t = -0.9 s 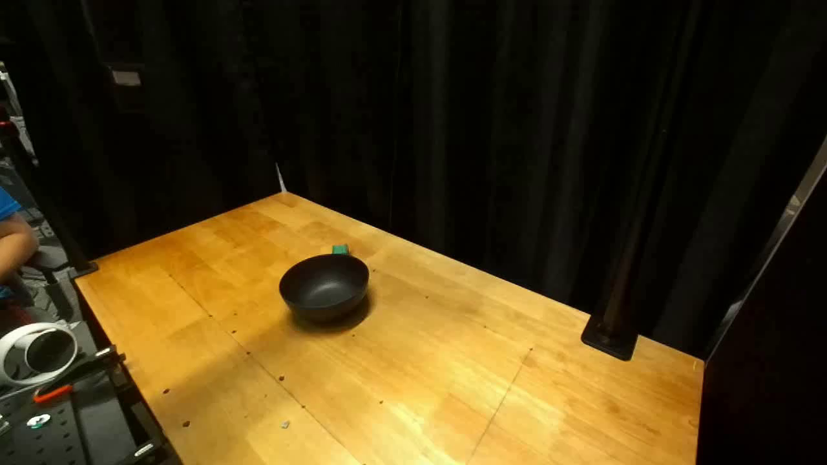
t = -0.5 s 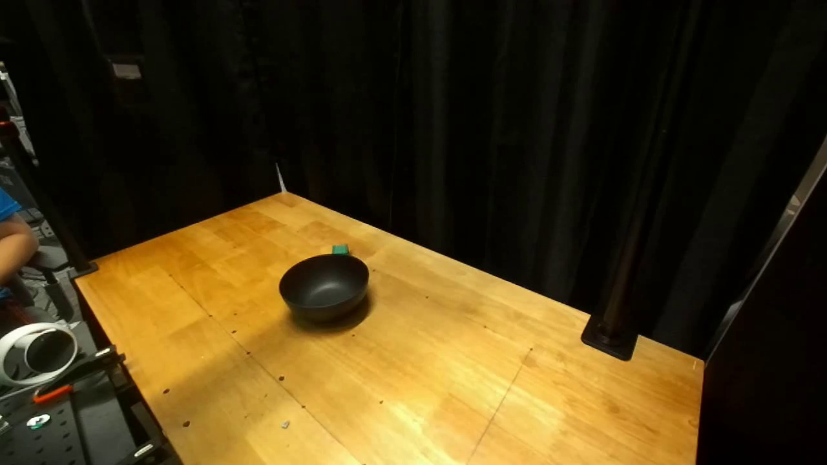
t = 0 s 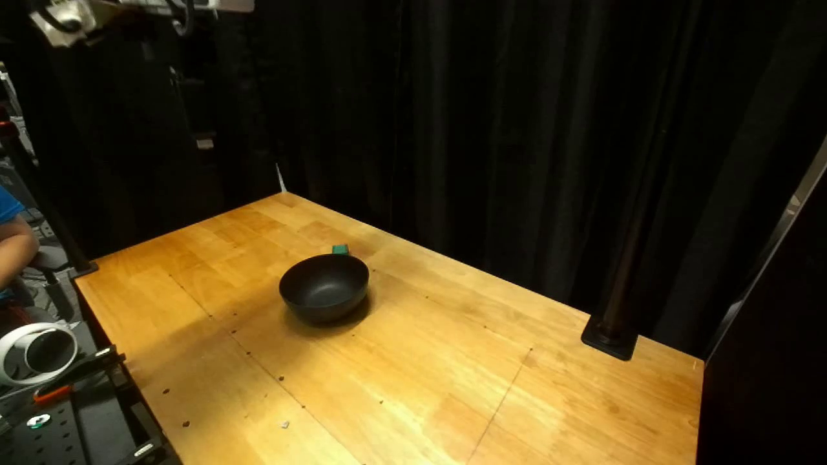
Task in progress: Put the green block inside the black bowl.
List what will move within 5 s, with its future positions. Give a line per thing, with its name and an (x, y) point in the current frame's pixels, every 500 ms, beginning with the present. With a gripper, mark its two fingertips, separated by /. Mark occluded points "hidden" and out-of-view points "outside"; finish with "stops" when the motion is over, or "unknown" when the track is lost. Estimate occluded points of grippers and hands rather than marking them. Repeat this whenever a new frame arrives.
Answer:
green block: (340, 252) (340, 252) (340, 252) (340, 252) (340, 252) (340, 252) (340, 252) (340, 252) (340, 252) (337, 249) (340, 227)
gripper: (213, 166)/(205, 148) (249, 208)/(241, 190) (271, 237)/(264, 218) (288, 248)/(280, 230) (300, 243)/(291, 226) (330, 240)/(323, 221) (333, 251)/(329, 232) (333, 259)/(328, 239) (339, 259)/(337, 248) (337, 257)/(335, 248) (340, 230)/(338, 222)

